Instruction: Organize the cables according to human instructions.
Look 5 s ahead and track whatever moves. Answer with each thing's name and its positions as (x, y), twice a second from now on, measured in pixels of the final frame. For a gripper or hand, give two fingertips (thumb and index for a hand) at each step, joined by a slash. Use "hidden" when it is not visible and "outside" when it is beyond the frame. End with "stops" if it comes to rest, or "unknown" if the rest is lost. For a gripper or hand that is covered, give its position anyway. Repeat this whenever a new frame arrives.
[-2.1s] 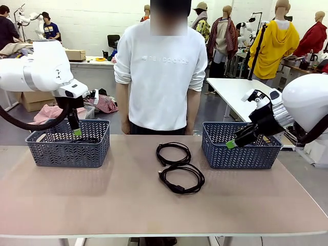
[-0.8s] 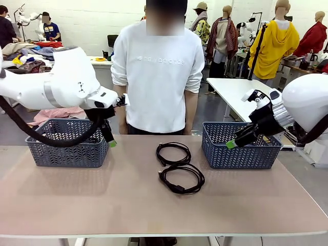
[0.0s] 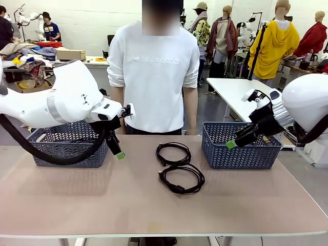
hand on the right: (188, 136)/(191, 139) (215, 108)/(223, 115) (221, 113)/(229, 120) (226, 119)/(234, 126) (230, 123)/(238, 131) stops
robot's right gripper: (236, 137)/(228, 146) (236, 137)/(228, 146) (236, 137)/(228, 146) (236, 137)/(228, 146) (231, 138)/(222, 147) (211, 146)/(199, 153) (194, 155)/(182, 164) (192, 156)/(180, 165) (192, 156)/(180, 165) (187, 161)/(174, 170) (180, 169)/(165, 178)

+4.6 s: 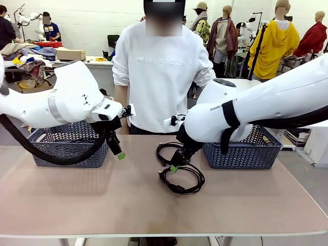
coiled black cable: (182, 178) (182, 178) (182, 178) (182, 178) (182, 178) (182, 178) (182, 178) (181, 177) (180, 173) (190, 162) (207, 146)
hand on the right: (230, 123)/(237, 131) (230, 123)/(238, 131) (231, 123)/(238, 131) (231, 123)/(238, 131) (231, 123)/(238, 131) (231, 123)/(238, 131) (231, 123)/(238, 131) (230, 122)/(237, 130) (208, 126)/(212, 133) outside outside
robot's right gripper: (187, 162)/(173, 171) (179, 170)/(164, 179) (181, 178)/(166, 187) (180, 180)/(165, 189) (179, 179)/(164, 189) (176, 181)/(164, 190) (173, 184)/(166, 189) (170, 187)/(169, 187) (168, 187)/(166, 188) (179, 174)/(178, 175) (208, 155)/(208, 157)

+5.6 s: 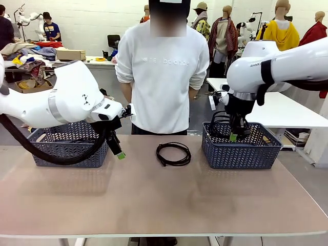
coiled black cable: (227, 126) (227, 126) (227, 126) (231, 125) (236, 125) (235, 125) (234, 135) (234, 146) stops
robot's right gripper: (232, 139)/(232, 140) (230, 137)/(231, 138) (231, 137)/(231, 139) (236, 136)/(236, 138) (238, 136)/(239, 137) (238, 137)/(238, 138) (237, 133)/(239, 139) (237, 129)/(241, 139) stops

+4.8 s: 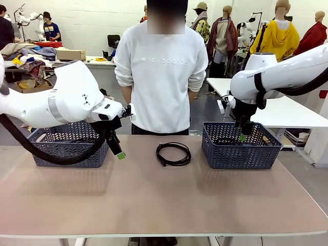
hand on the left: outside outside outside outside outside (121, 126)/(119, 131) (91, 118)/(86, 128) (92, 118)/(88, 129) (94, 119)/(91, 130) (92, 117)/(87, 129) (90, 116)/(86, 129)
robot's left gripper: (122, 158)/(119, 144) (122, 158)/(119, 144) (122, 157)/(119, 143) (122, 157)/(119, 143) (122, 157)/(119, 143) (122, 157)/(119, 143) (122, 157)/(119, 143) (122, 157)/(119, 143) (122, 157)/(119, 143) (127, 150)/(129, 136) (142, 145)/(152, 134)
robot's right gripper: (237, 128)/(242, 140) (234, 123)/(235, 134) (226, 121)/(223, 130) (221, 127)/(215, 139) (218, 129)/(211, 143) stops

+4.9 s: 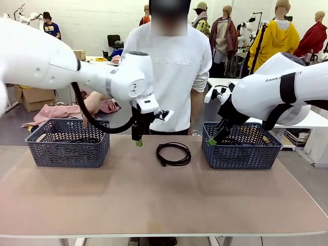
coiled black cable: (174, 154) (174, 154) (174, 154) (174, 154) (174, 154) (174, 154) (174, 154) (174, 154) (174, 154) (172, 150) (168, 142)
hand on the left: (90, 116)/(86, 129) (91, 116)/(87, 129) (92, 116)/(88, 128) (93, 116)/(89, 128) (93, 116)/(90, 128) (94, 116)/(90, 128) (94, 116)/(90, 128) (94, 116)/(90, 128) (94, 116)/(90, 128) (99, 114)/(96, 126) (108, 112)/(105, 122)
robot's left gripper: (140, 145)/(148, 133) (150, 147)/(161, 137) (150, 148)/(161, 137) (151, 148)/(162, 138) (151, 152)/(164, 143) (153, 155)/(167, 147) (152, 157)/(166, 150) (151, 159)/(166, 152) (154, 160)/(163, 156) (157, 159)/(159, 158) (157, 159)/(159, 158)

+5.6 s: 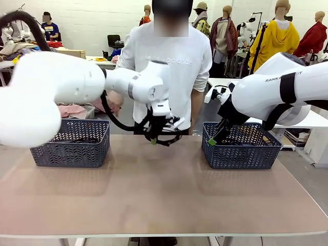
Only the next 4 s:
coiled black cable: (164, 133) (133, 120) (110, 117) (94, 120) (84, 124) (83, 134) (83, 140) stops
robot's left gripper: (155, 144)/(156, 143) (127, 129)/(128, 127) (96, 130)/(97, 128) (85, 132)/(87, 130) (75, 135)/(76, 133) (77, 139)/(78, 135) (77, 139)/(81, 129) (77, 138)/(82, 126) (80, 140)/(84, 128)

